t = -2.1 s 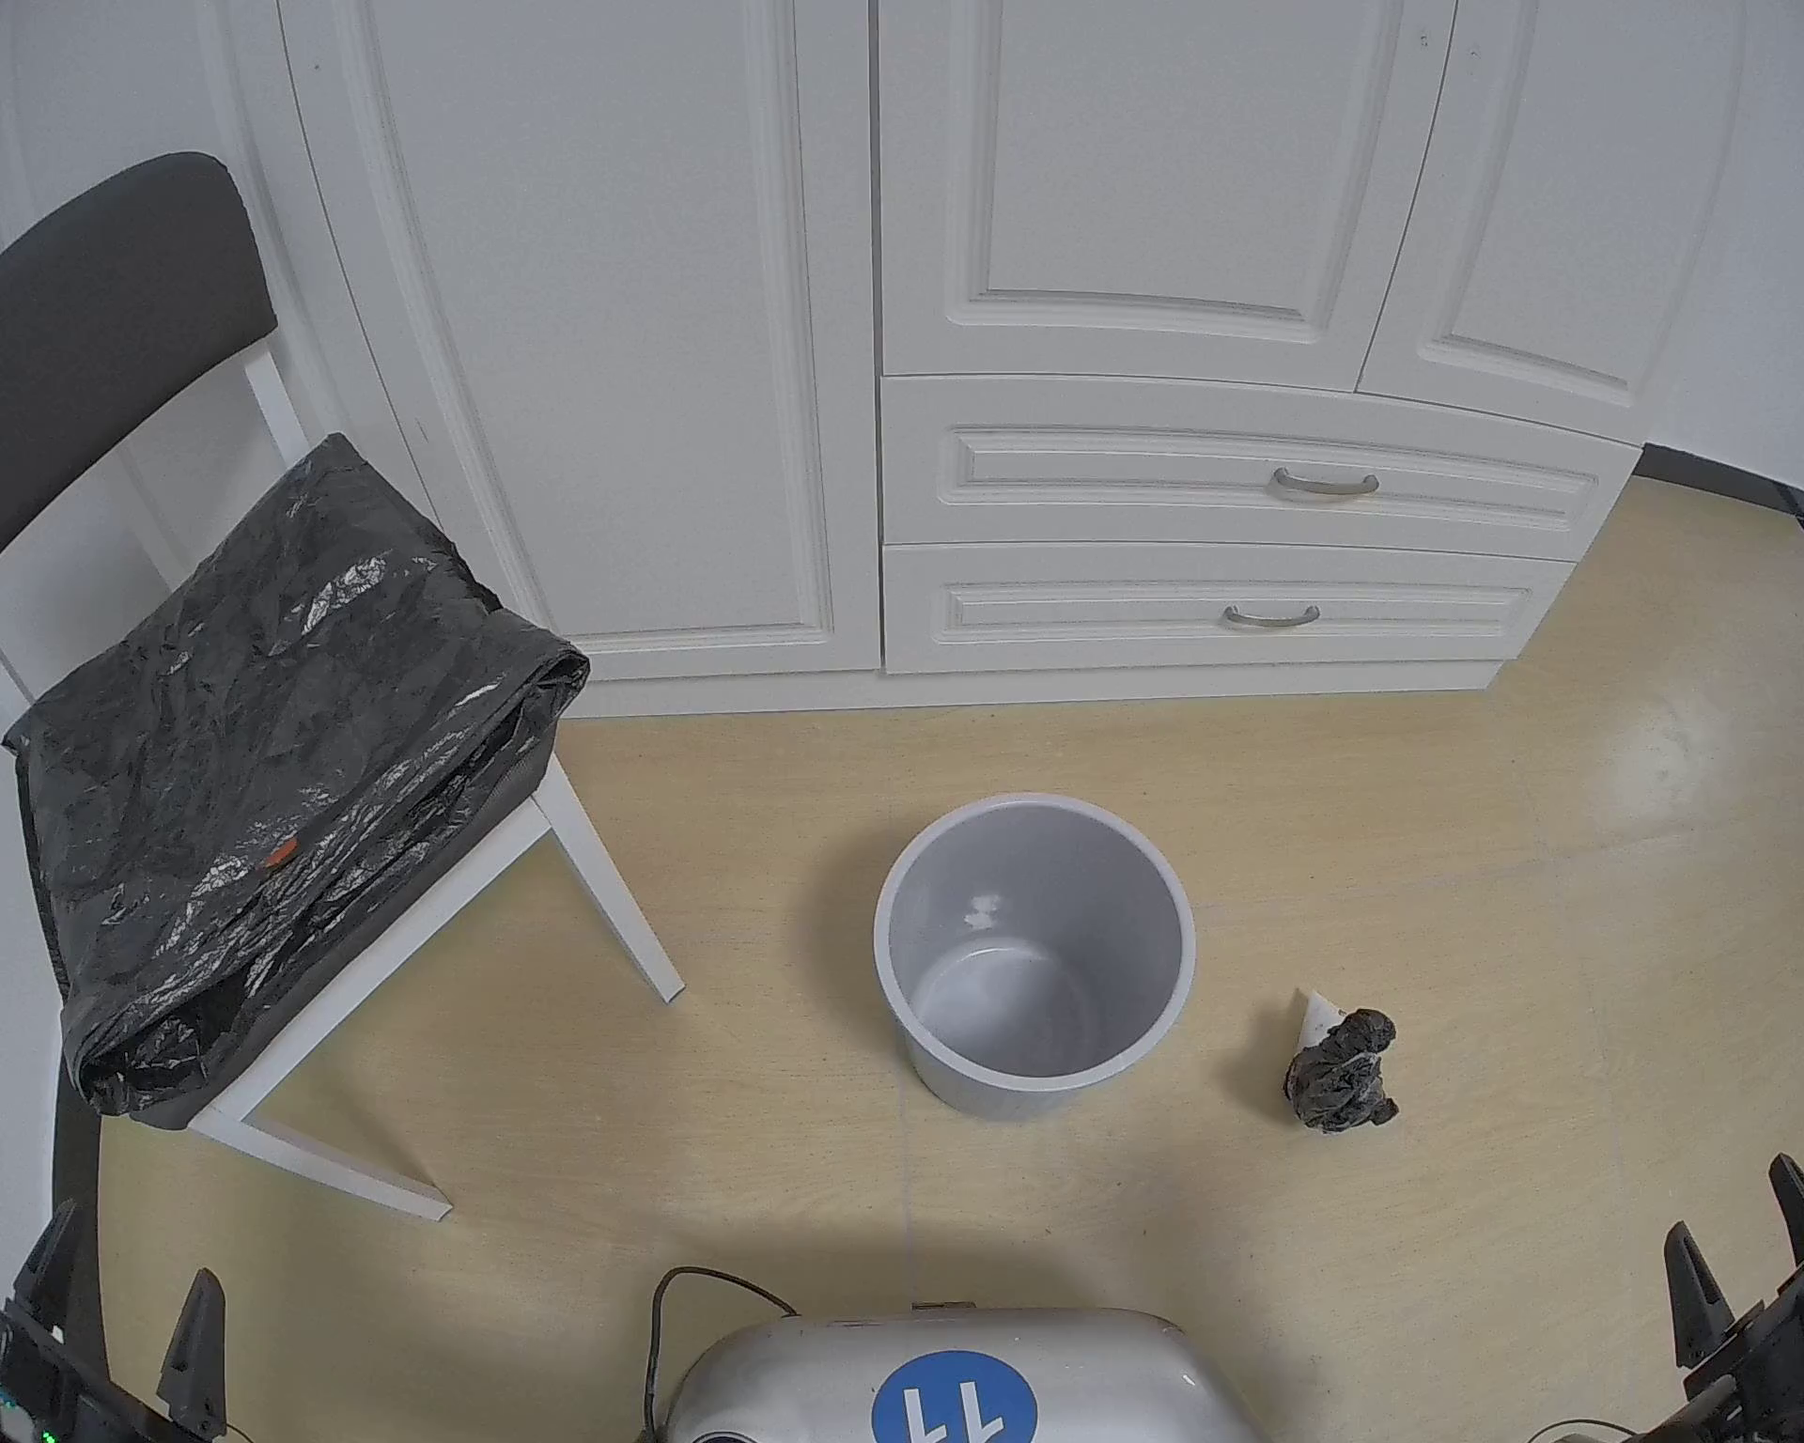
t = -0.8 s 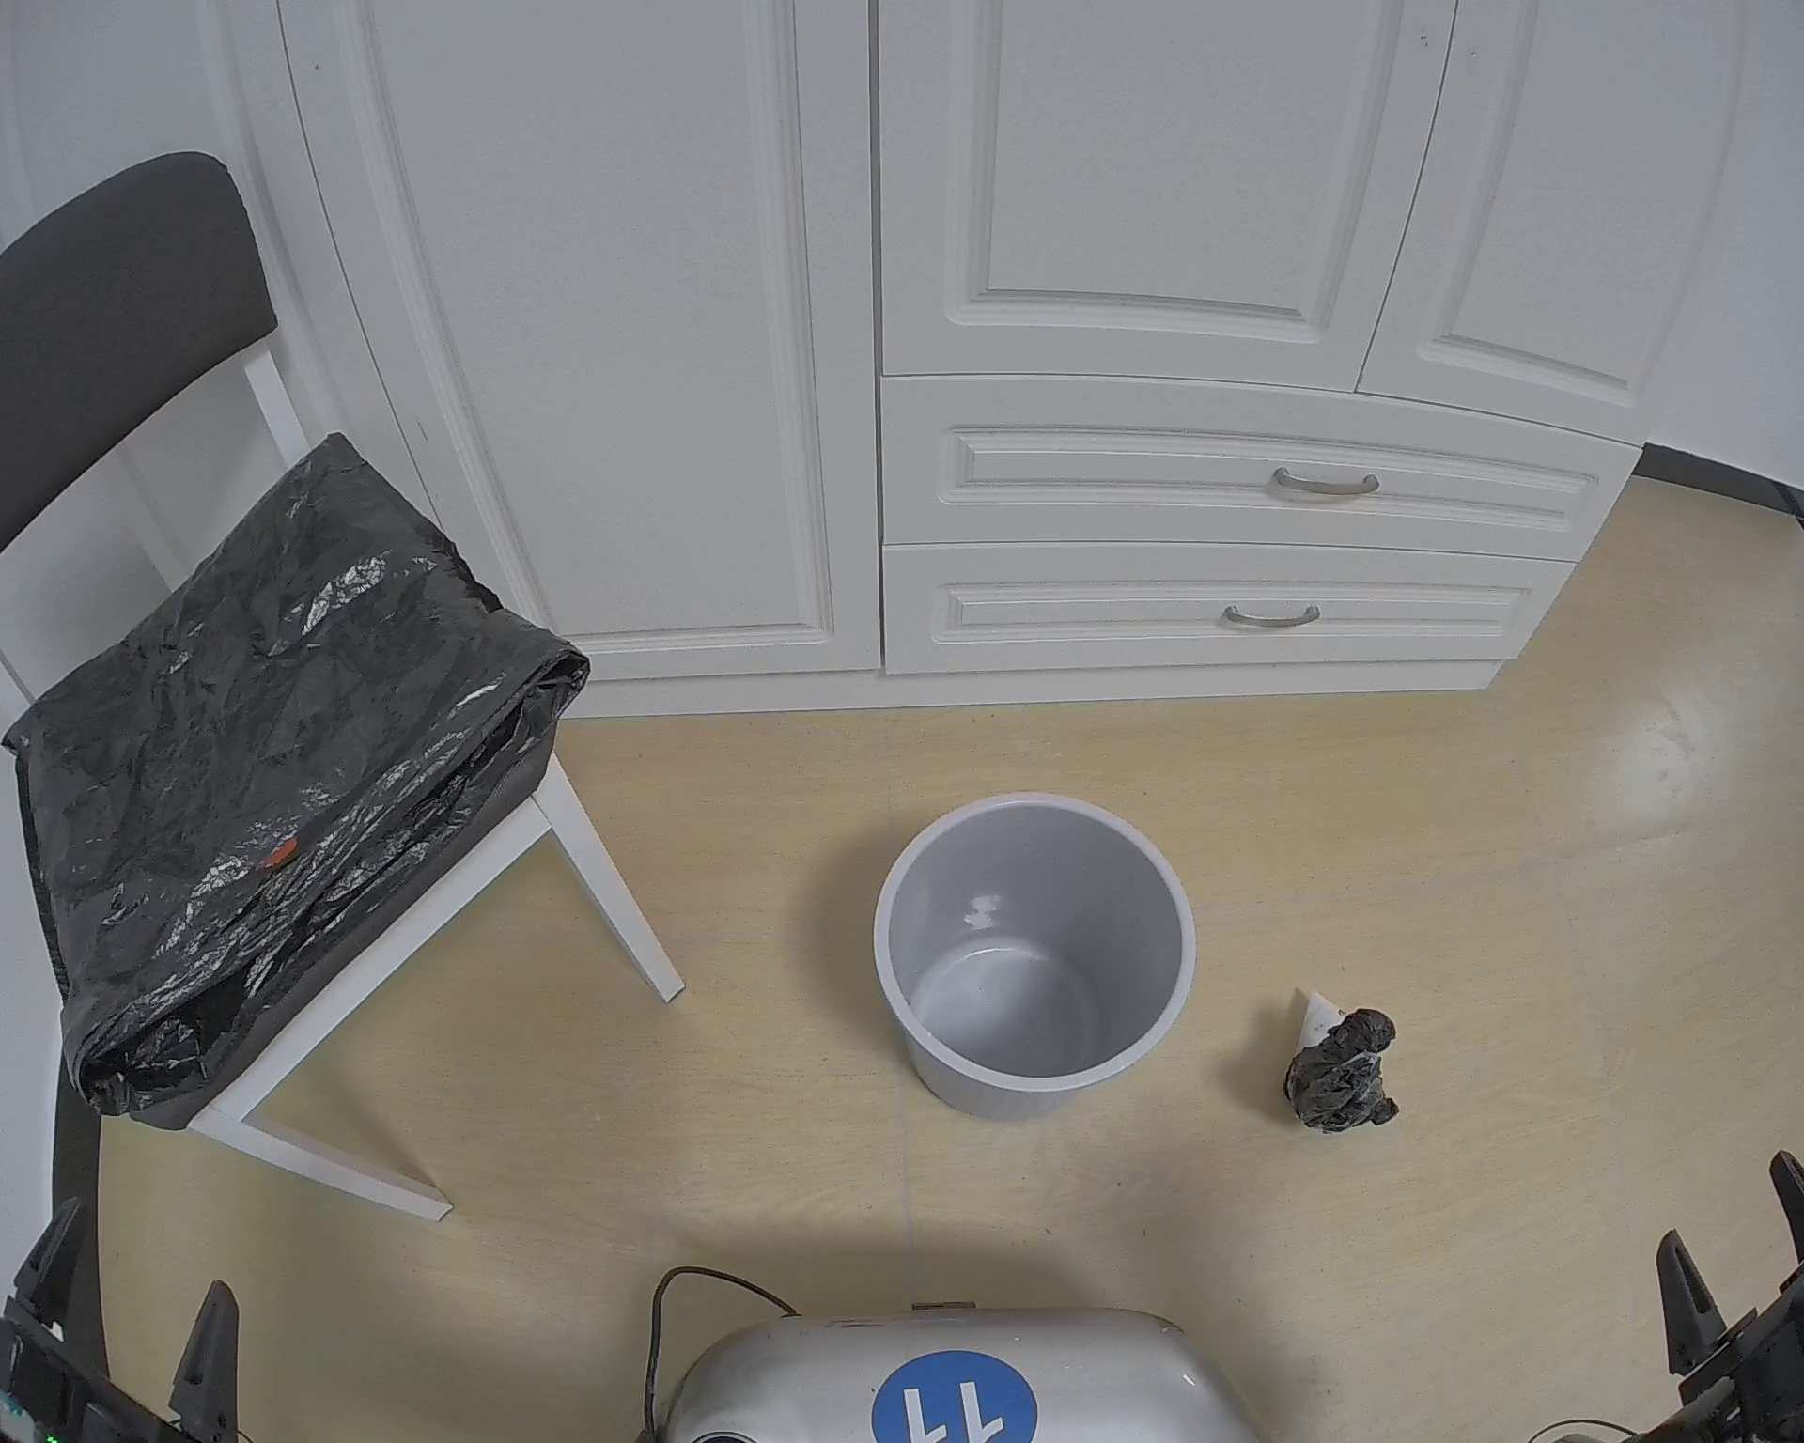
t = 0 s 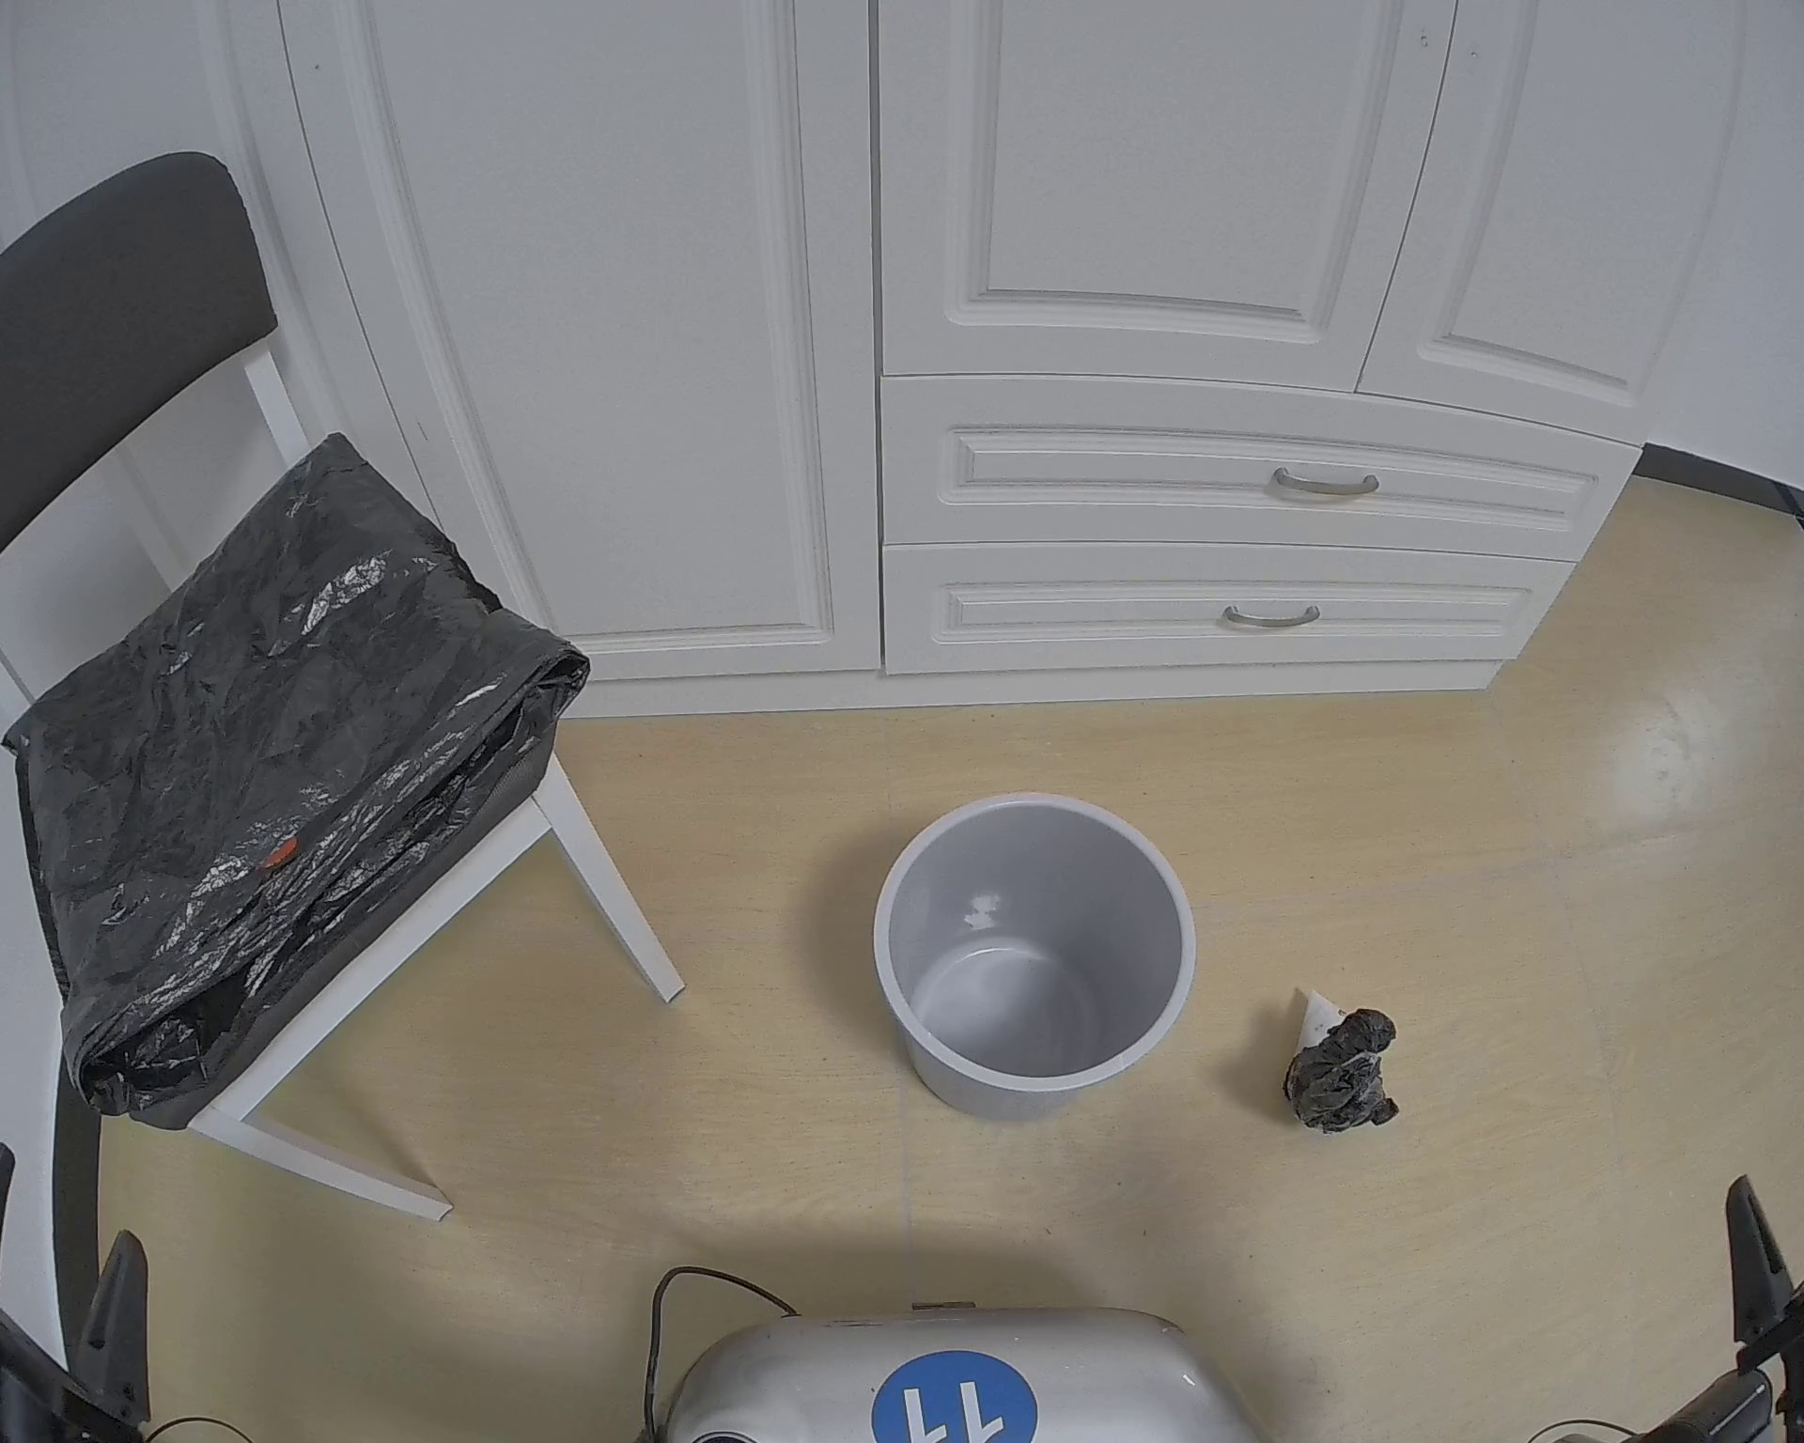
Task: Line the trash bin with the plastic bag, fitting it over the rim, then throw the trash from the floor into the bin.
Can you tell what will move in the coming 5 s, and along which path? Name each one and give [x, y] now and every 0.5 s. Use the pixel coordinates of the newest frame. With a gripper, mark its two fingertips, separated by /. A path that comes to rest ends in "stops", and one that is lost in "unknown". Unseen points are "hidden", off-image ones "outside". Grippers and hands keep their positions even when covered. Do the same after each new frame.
black plastic bag: [282, 775] [282, 775] [282, 775] [281, 774] [280, 771] [276, 769] [267, 769] [291, 772] [323, 774] [451, 836] [560, 949]
robot's left gripper: [9, 1157]/[131, 1241] outside/[120, 1079] [5, 1050]/[129, 1104] [20, 1032]/[134, 1082] [21, 997]/[129, 1032] outside/[92, 1025] outside/[78, 1026] [51, 1005]/[57, 1007] [114, 919]/[119, 921] [116, 847]/[117, 852] [27, 845]/[20, 850]
robot's right gripper: [1737, 1185]/outside [1747, 1038]/outside [1681, 931]/[1768, 914] [1648, 915]/[1736, 905] [1633, 923]/[1720, 913] [1628, 930]/[1713, 917] [1623, 935]/[1709, 919] [1624, 909]/[1708, 900] [1587, 834]/[1682, 812] [1432, 829]/[1554, 783] [1314, 862]/[1451, 801]

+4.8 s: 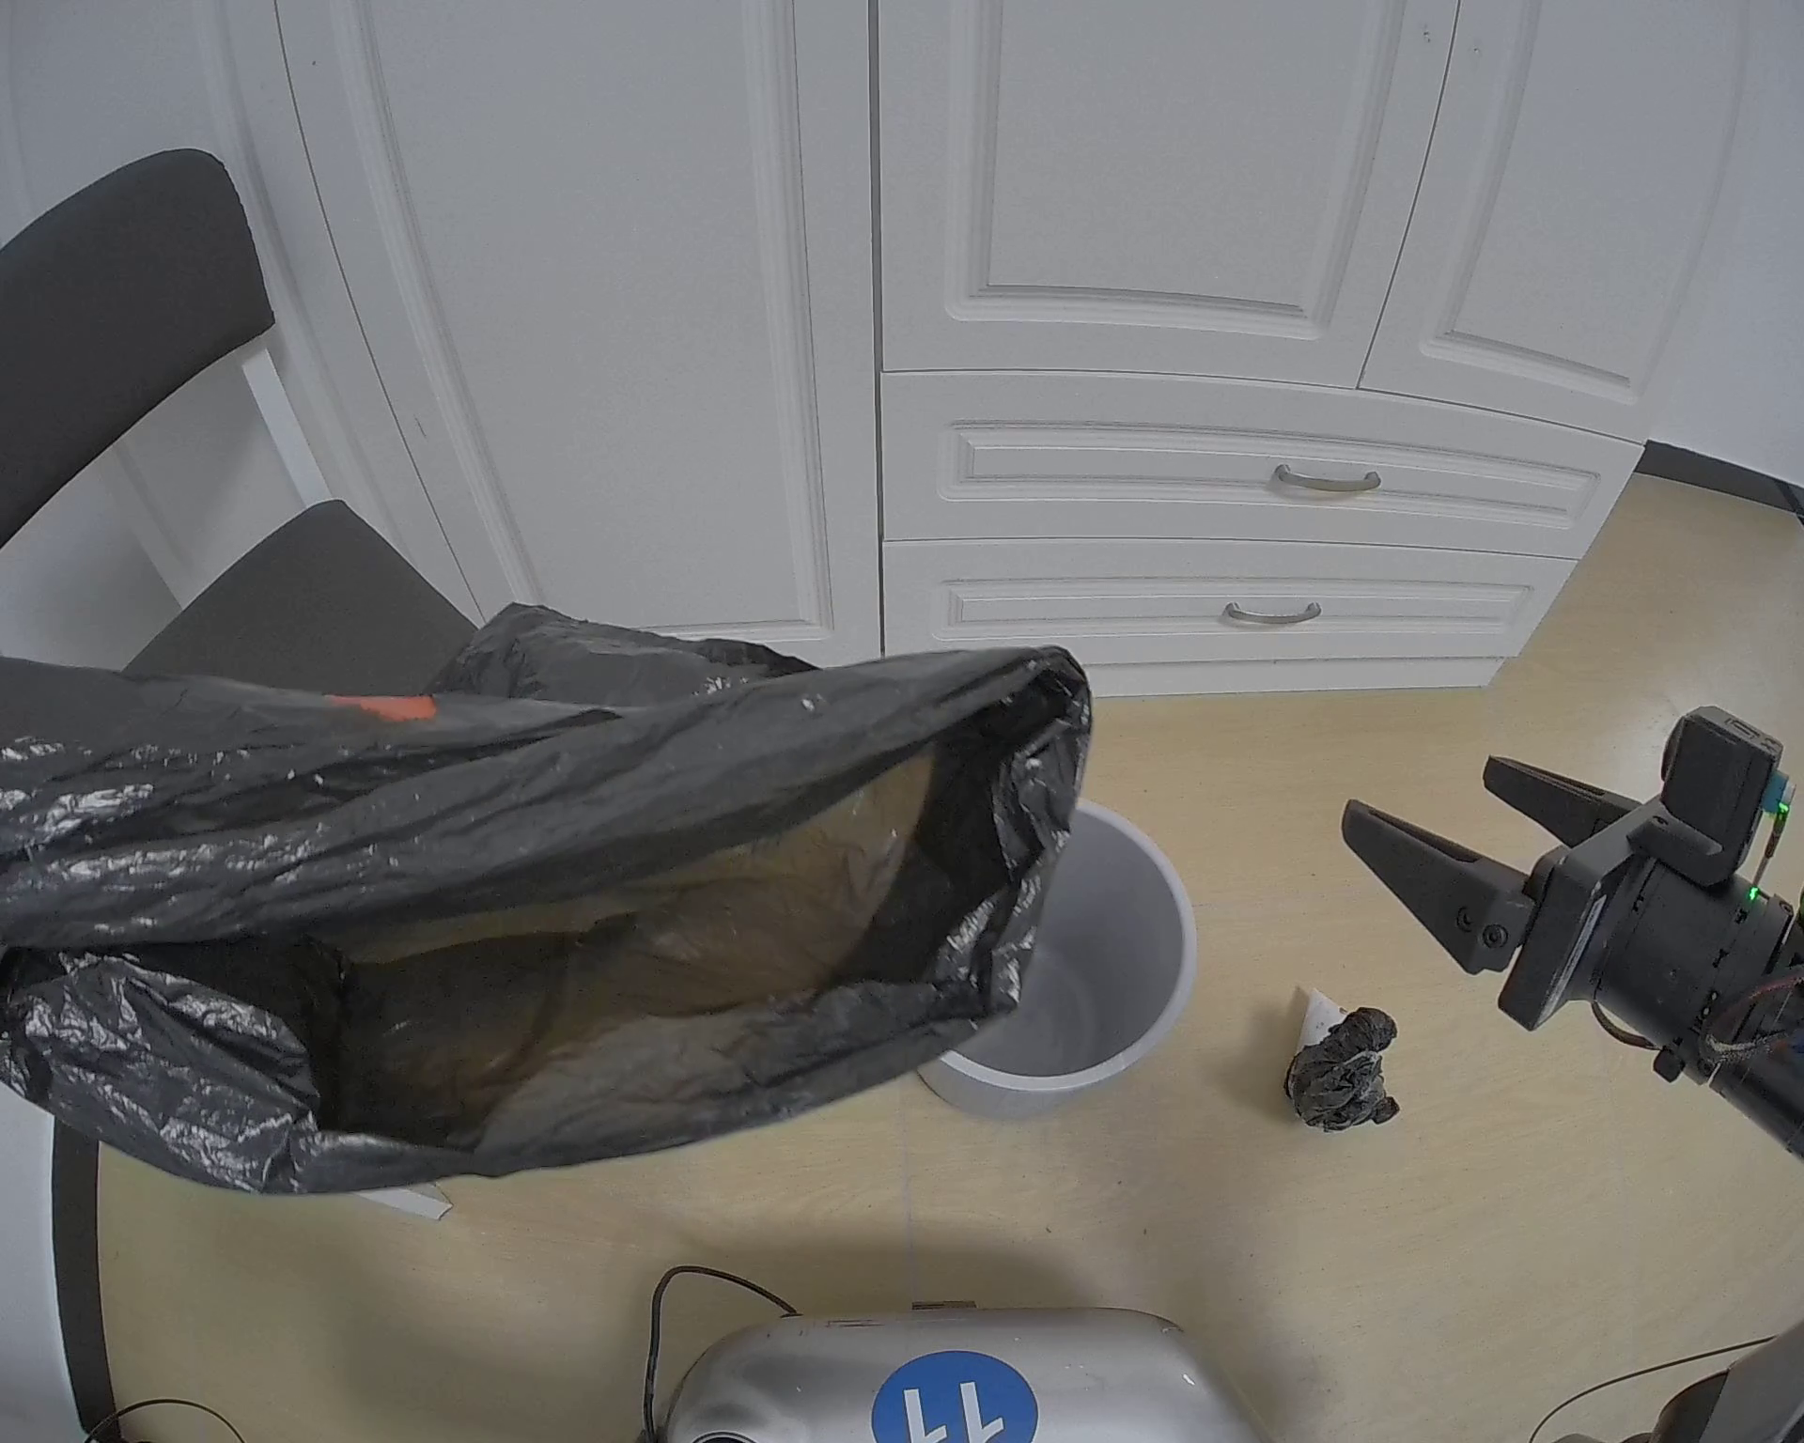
black plastic bag: [536, 893] [597, 1031] [597, 1150] [603, 1190] [603, 1196] [604, 1202] [612, 1219] [644, 1206] [735, 1122] [896, 1020] [1108, 918]
robot's left gripper: [59, 832]/[55, 835] [14, 871]/[4, 877] [57, 1017]/[47, 1027] [17, 1022]/[6, 1033] outside outside outside [1, 1103]/outside [125, 1081]/[115, 1092] [501, 786]/[503, 786] [778, 767]/[789, 768]
robot's right gripper: [1355, 816]/[1487, 772] [1230, 985]/[1379, 881] [1158, 1058]/[1317, 939] [1115, 1120]/[1277, 998] [1067, 1181]/[1224, 1051] [1035, 1193]/[1198, 1067] [1018, 1137]/[1187, 1033] [1127, 1094]/[1136, 1089] [1295, 917]/[1301, 912] [1399, 808]/[1405, 804] [1477, 731]/[1484, 729]

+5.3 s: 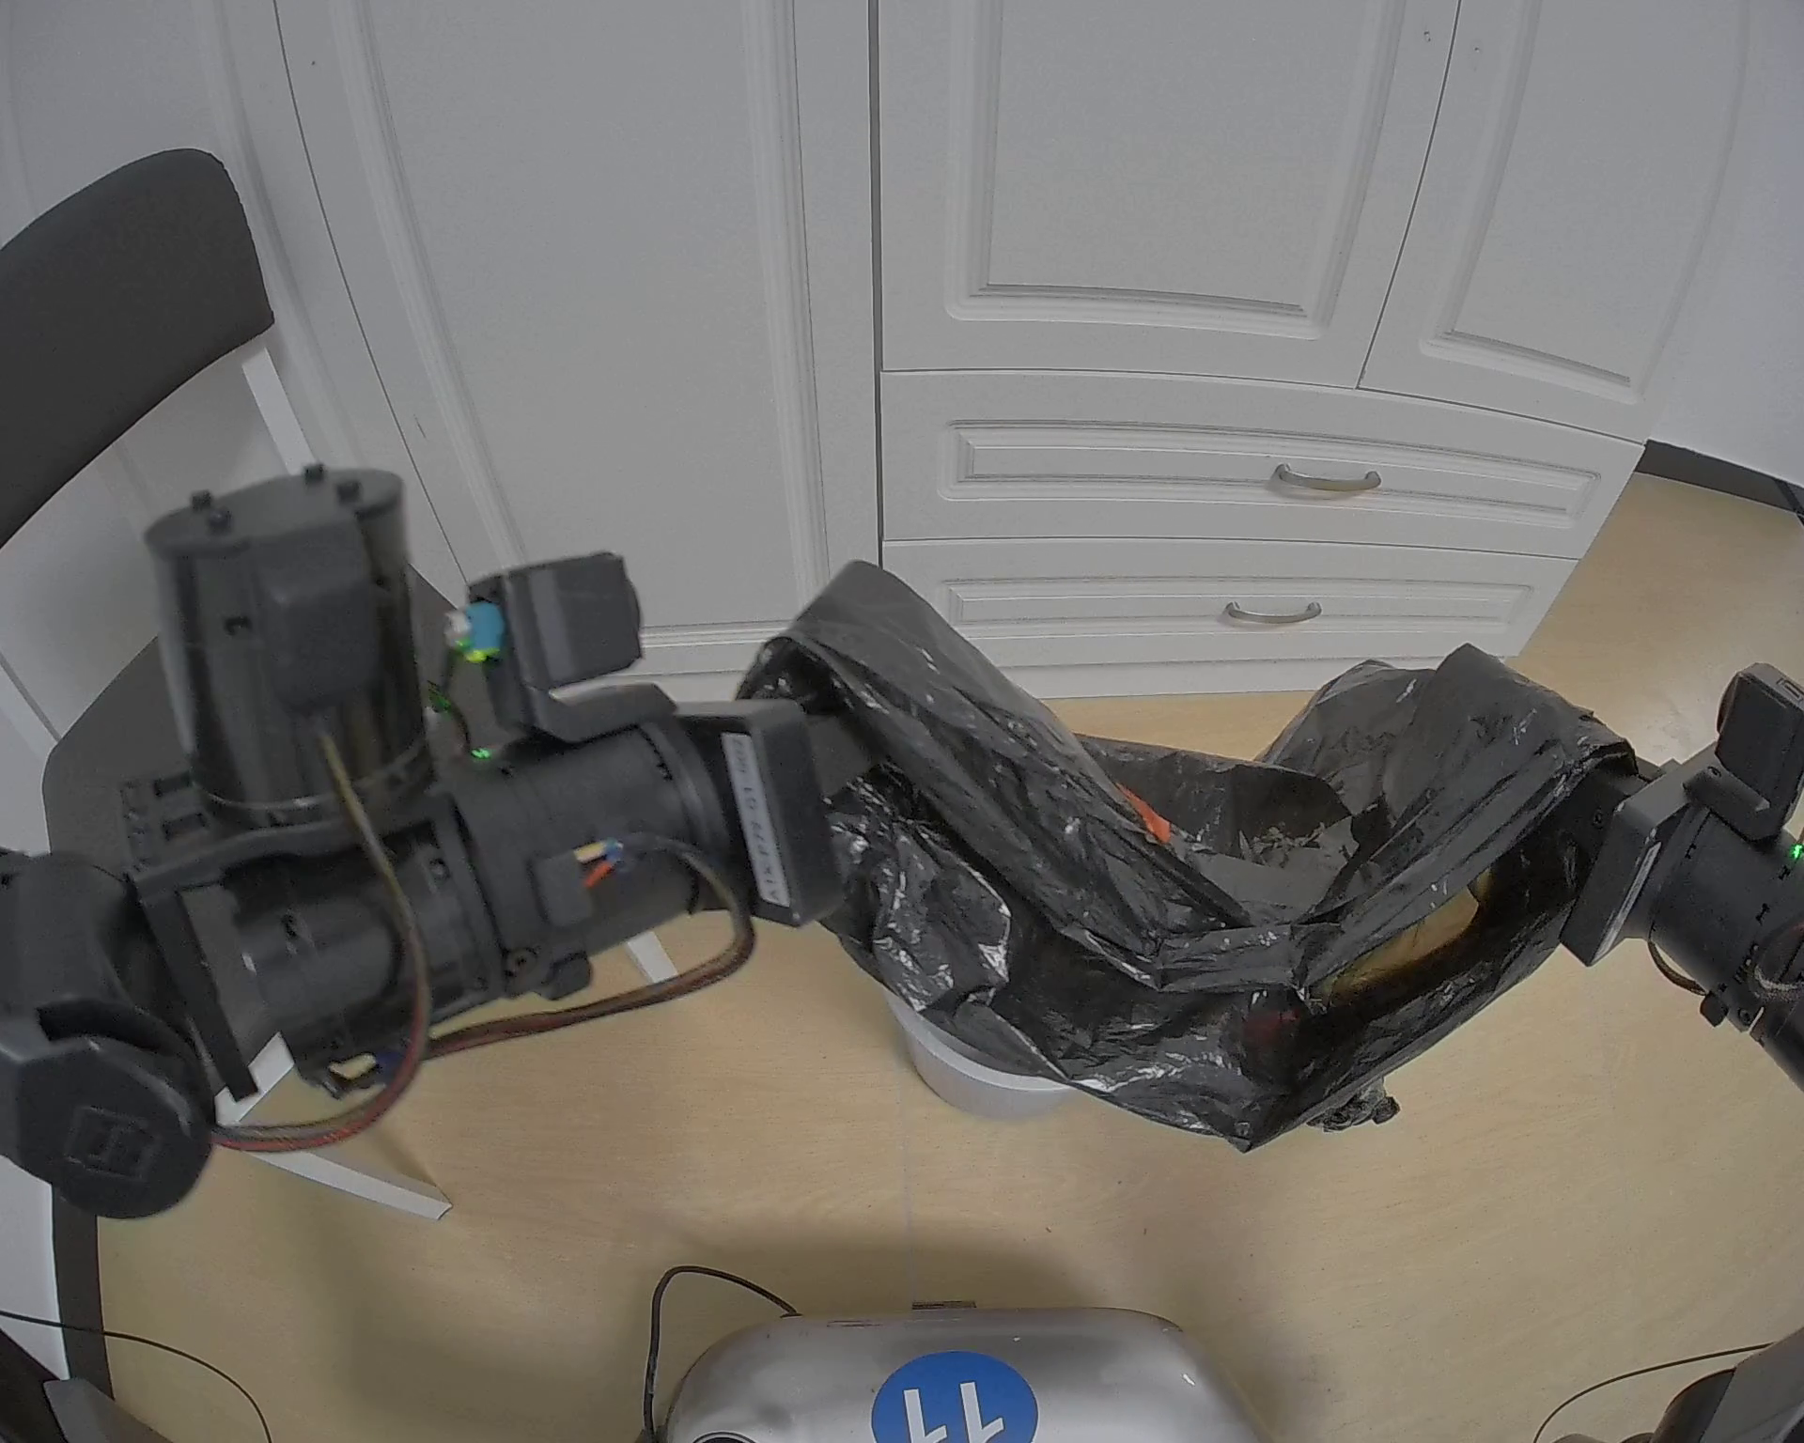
black plastic bag: [1184, 879] [1246, 953] [1198, 972] [1094, 908] [1065, 930] [1067, 973] [1037, 983] [1018, 973] [1015, 967] [1007, 962] [999, 956]
robot's left gripper: [889, 724]/[900, 724] [996, 906]/[1007, 906] [981, 910]/[990, 910] [920, 860]/[928, 859] [900, 887]/[907, 885] [952, 1018]/[959, 1018] [926, 1073]/[972, 1084] [899, 1100]/[1028, 1138] [924, 1110]/[1054, 1150] [938, 1089]/[1073, 1108] [954, 1078]/[1093, 1085]
robot's right gripper: [1502, 726]/[1509, 723] [1488, 749]/[1494, 747] [1366, 810]/[1373, 807] [1187, 732]/[1195, 730] [1160, 758]/[1168, 755] [1103, 816]/[1111, 813] [979, 888]/[987, 885] [944, 893]/[952, 890] [888, 923]/[897, 921] [846, 922]/[855, 921] [837, 903]/[846, 903]

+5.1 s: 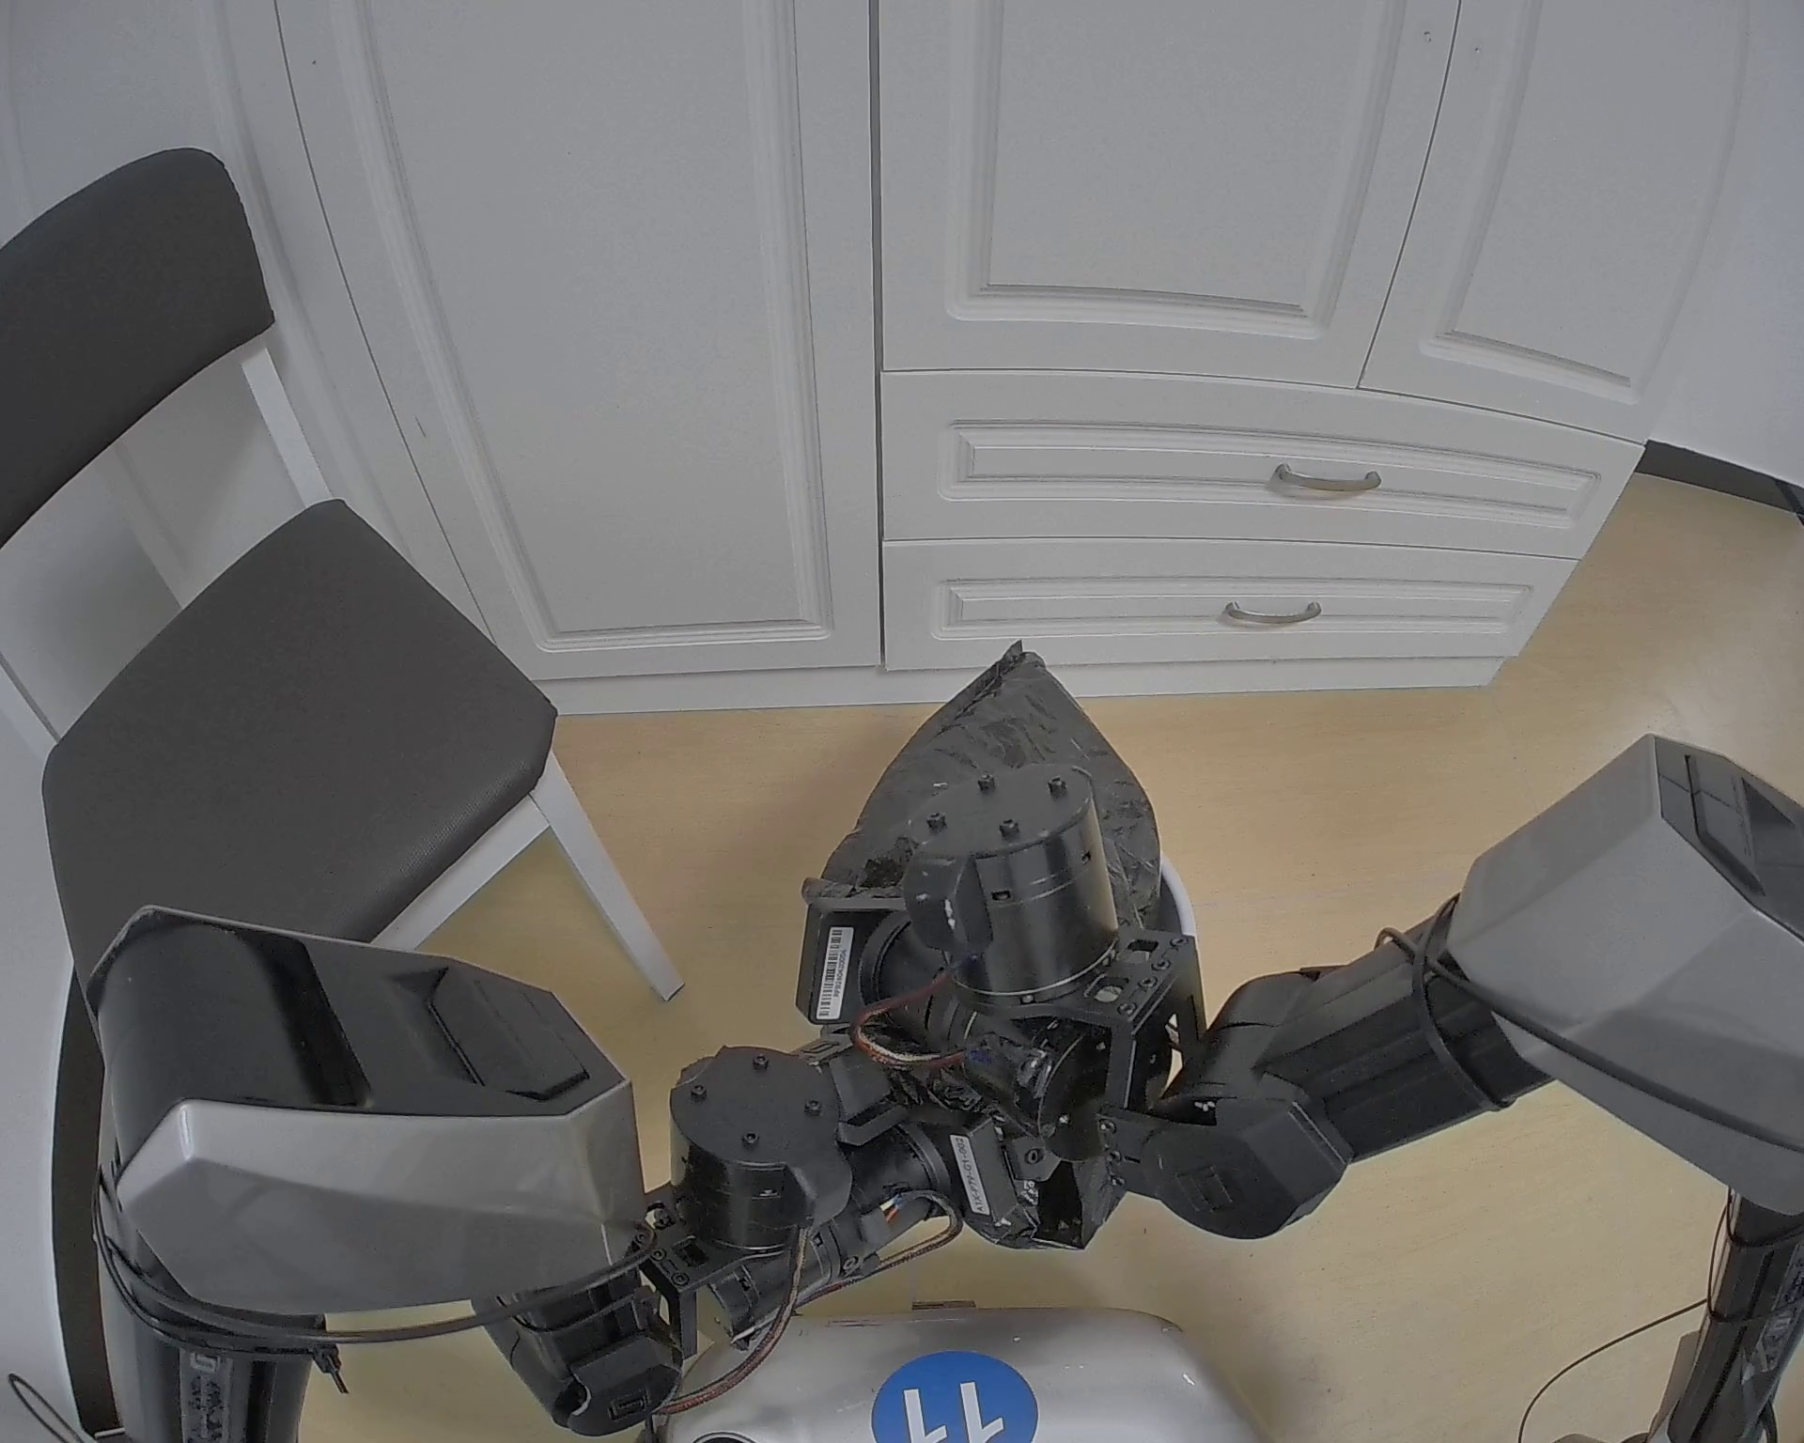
black plastic bag: [998, 955] [995, 953] [992, 950] [1025, 950] [1017, 957] [996, 954] [980, 931] [974, 916] [973, 910] [974, 908] [992, 912]
robot's left gripper: [953, 1079]/[1092, 1086] [1008, 1077]/[1015, 1077] [1004, 1082]/[1012, 1082] [1002, 1077]/[1010, 1077] [999, 1109]/[1013, 1111] [946, 1109]/[1089, 1122] [979, 1076]/[1119, 1080] [953, 1056]/[1095, 1050] [941, 1010]/[1079, 993] [1001, 981]/[1012, 979] [983, 1019]/[991, 1018]
robot's right gripper: [837, 902]/[846, 902] [848, 889]/[857, 889] [840, 863]/[987, 858] [964, 813]/[1126, 789] [928, 821]/[1090, 798] [867, 875]/[1029, 850] [826, 874]/[993, 857] [836, 860]/[1003, 848] [835, 862]/[1002, 857] [830, 860]/[999, 855] [915, 829]/[1084, 813]

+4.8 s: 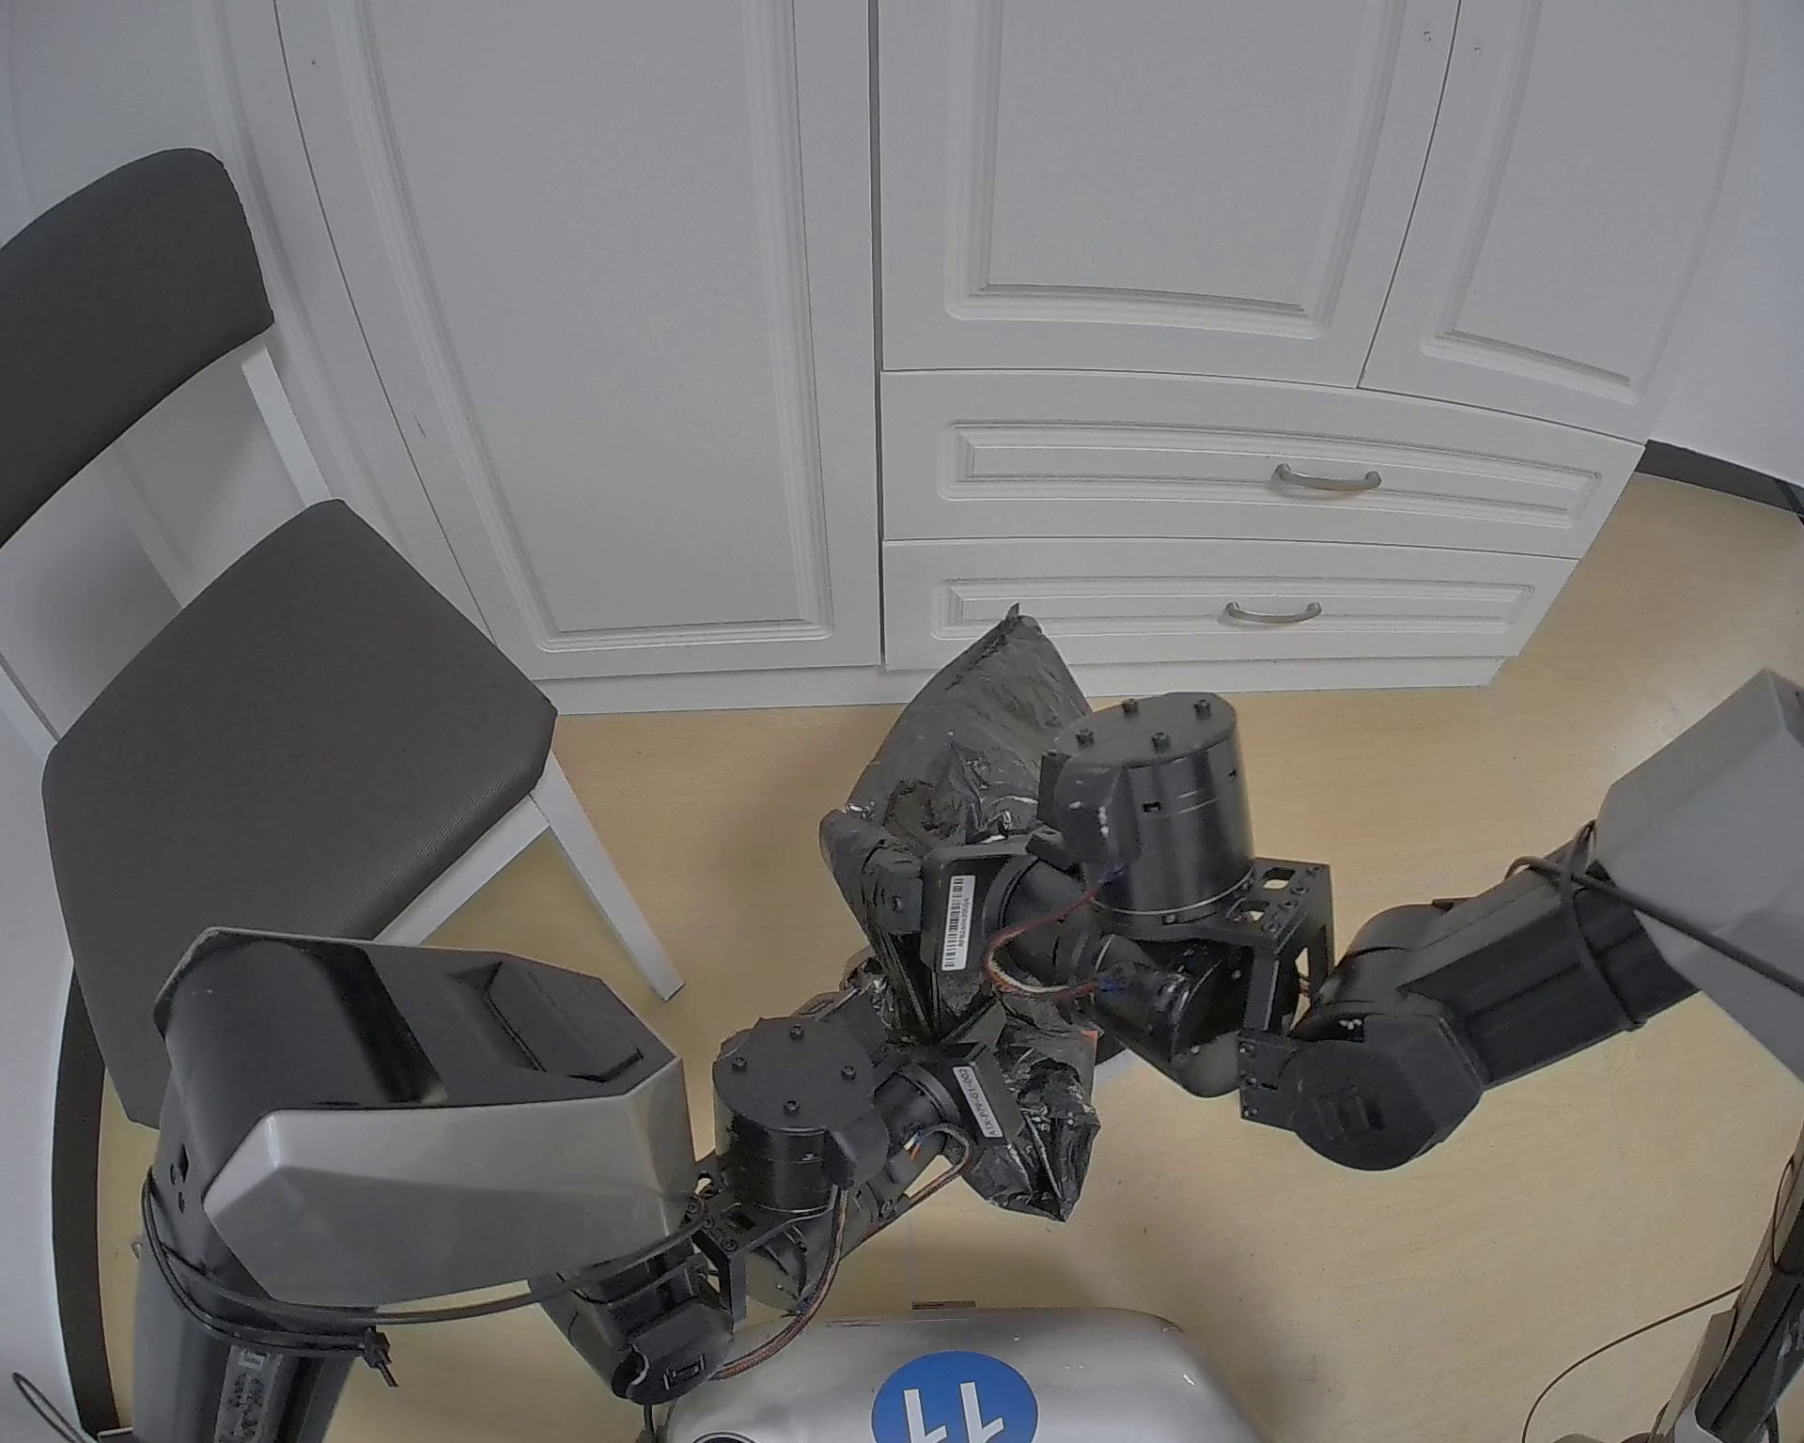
black plastic bag: [981, 913] [1009, 910] [1018, 924] [1006, 947] [1008, 984] [1006, 1005] [991, 1013] [974, 1035] [973, 1031] [975, 995] [966, 976]
robot's left gripper: [990, 1014]/[998, 1013] [986, 1021]/[994, 1020] [987, 1033]/[995, 1033] [974, 1058]/[982, 1059] [952, 1070]/[961, 1070] [926, 1112]/[934, 1113] [915, 1100]/[923, 1101] [896, 1099]/[905, 1099] [917, 1063]/[924, 1063] [915, 1038]/[922, 1037] [902, 1016]/[910, 1015]
robot's right gripper: [872, 851]/[1041, 841] [970, 854]/[1133, 812] [1101, 904]/[1237, 815] [1212, 652]/[1336, 650] [1176, 694]/[1298, 709] [1178, 708]/[1235, 734] [1163, 825]/[1168, 826] [1078, 996]/[1085, 997] [1094, 977]/[1100, 978] [1102, 949]/[1108, 950] [1075, 951]/[1081, 953]

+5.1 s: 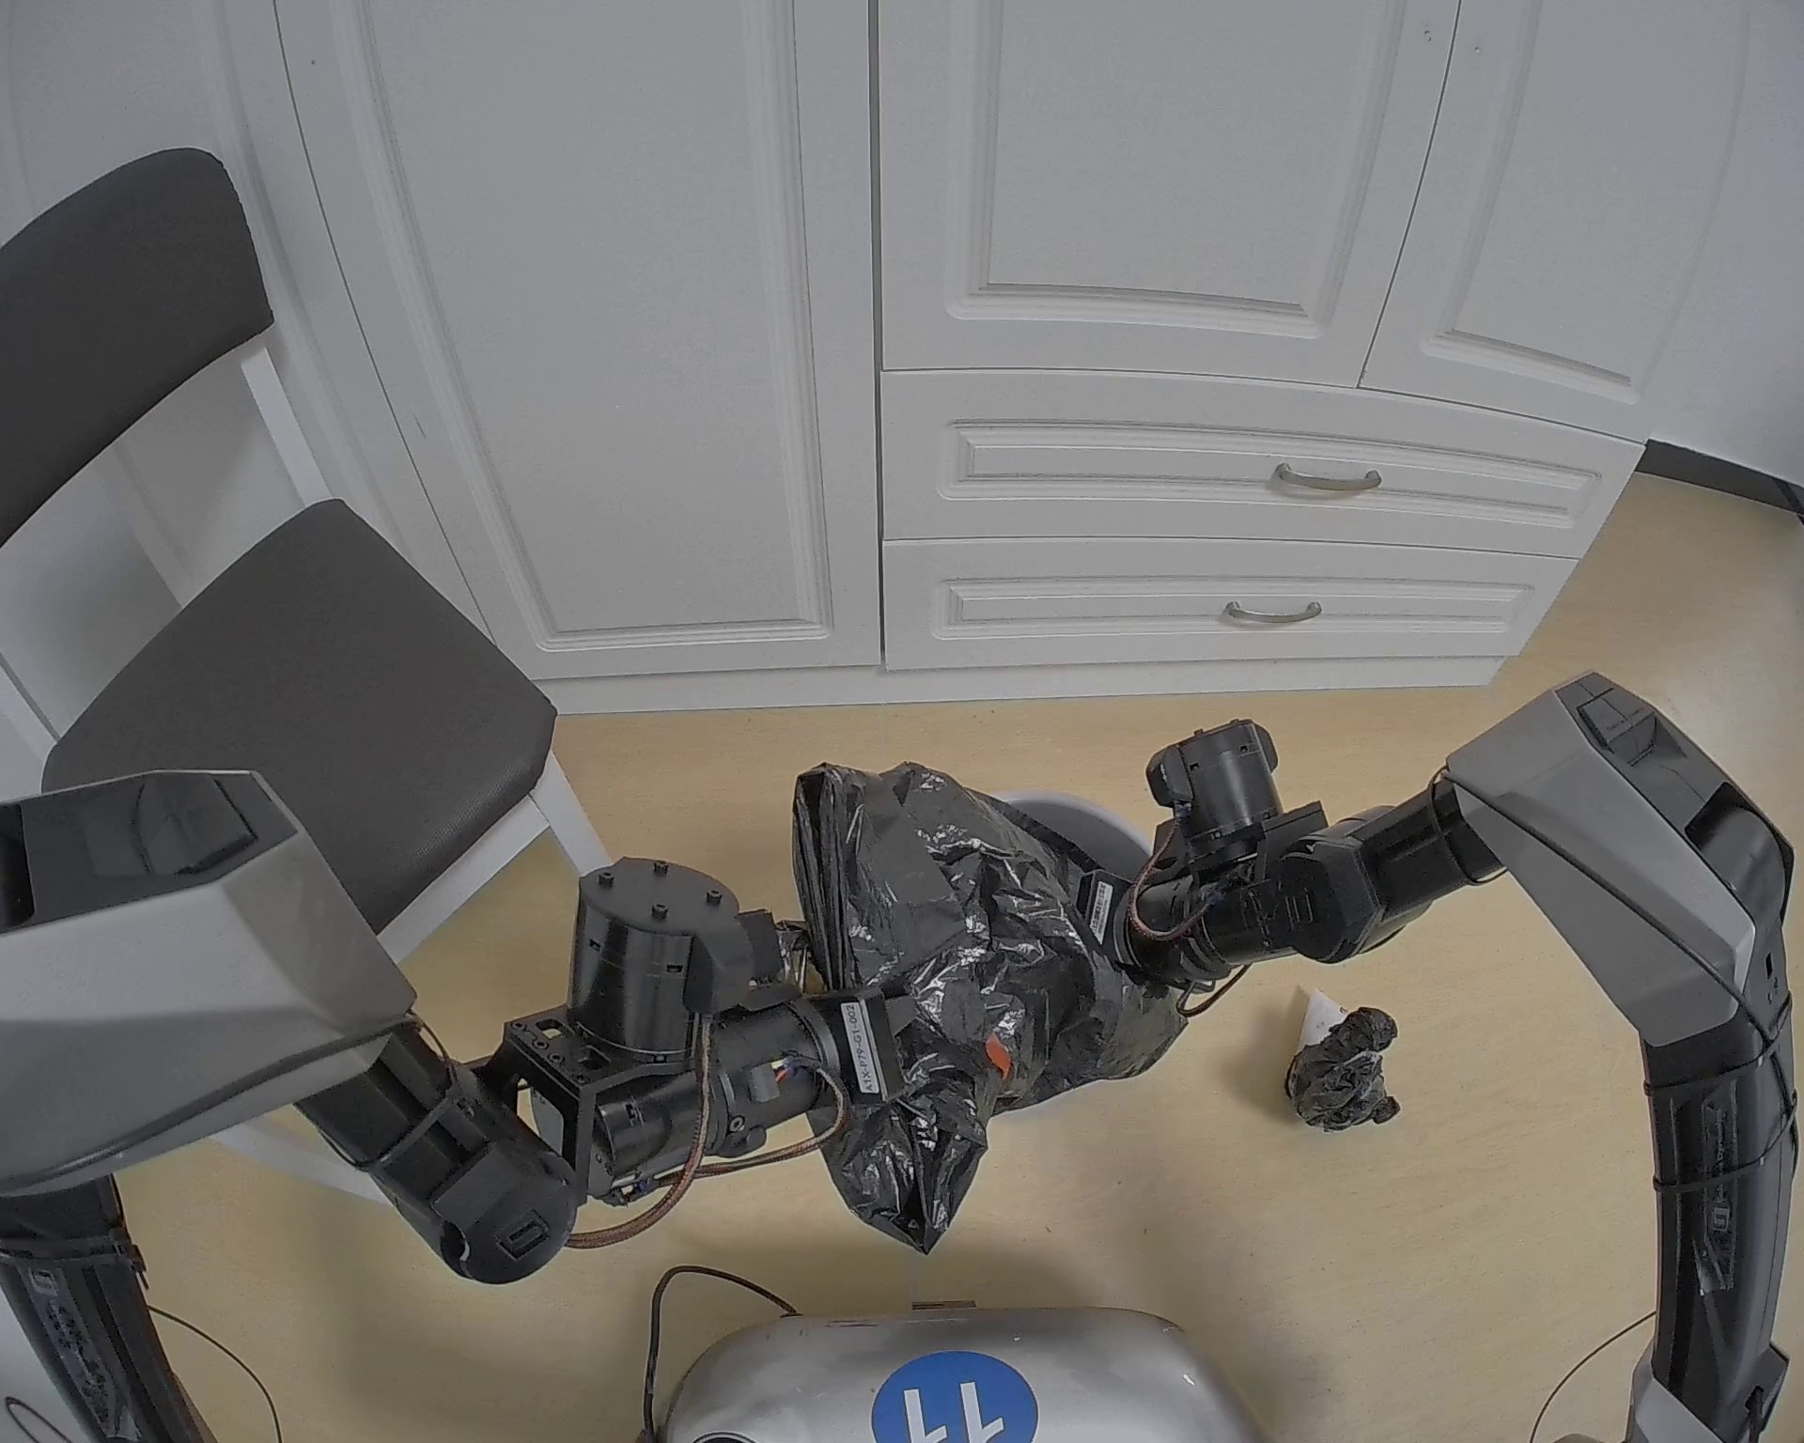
robot's left gripper: [901, 1010]/[909, 1009] [899, 986]/[908, 987] [903, 982]/[912, 983] [870, 978]/[879, 980] [878, 979]/[887, 981] [875, 985]/[884, 987] [874, 974]/[883, 976] [876, 967]/[885, 969] stops

